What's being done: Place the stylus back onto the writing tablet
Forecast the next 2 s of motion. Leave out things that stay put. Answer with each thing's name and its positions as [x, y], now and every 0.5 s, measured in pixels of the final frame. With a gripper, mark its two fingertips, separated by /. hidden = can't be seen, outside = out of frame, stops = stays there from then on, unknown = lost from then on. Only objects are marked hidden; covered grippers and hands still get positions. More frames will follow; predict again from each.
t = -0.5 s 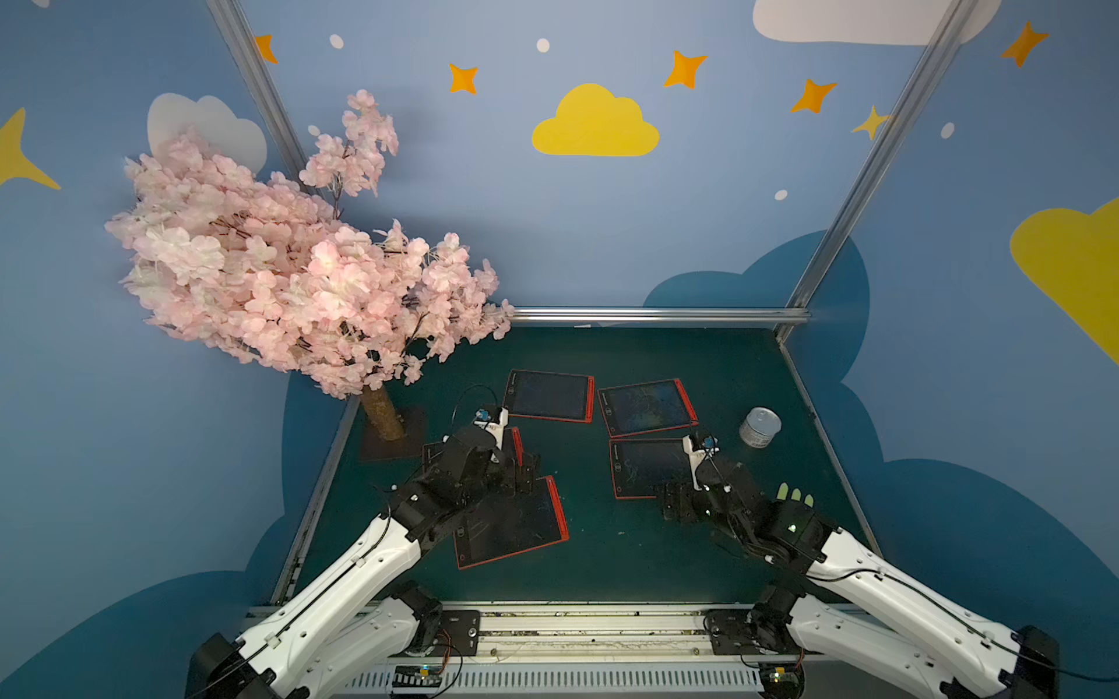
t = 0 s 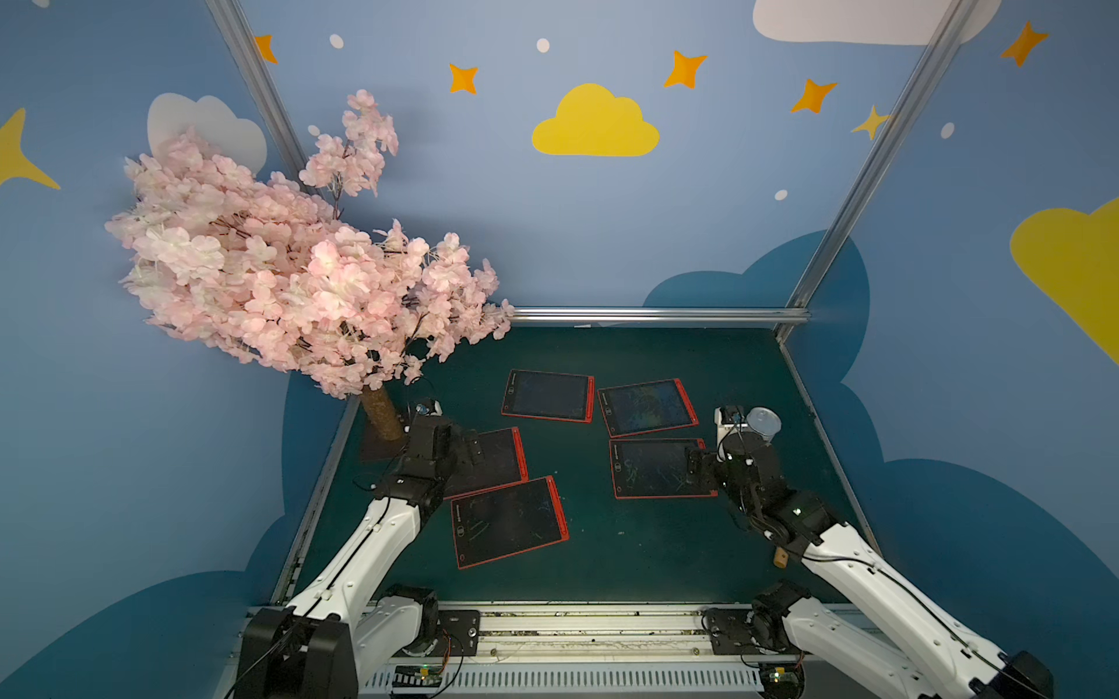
right gripper: [691, 481]/[687, 456] [710, 458]/[708, 437] stops

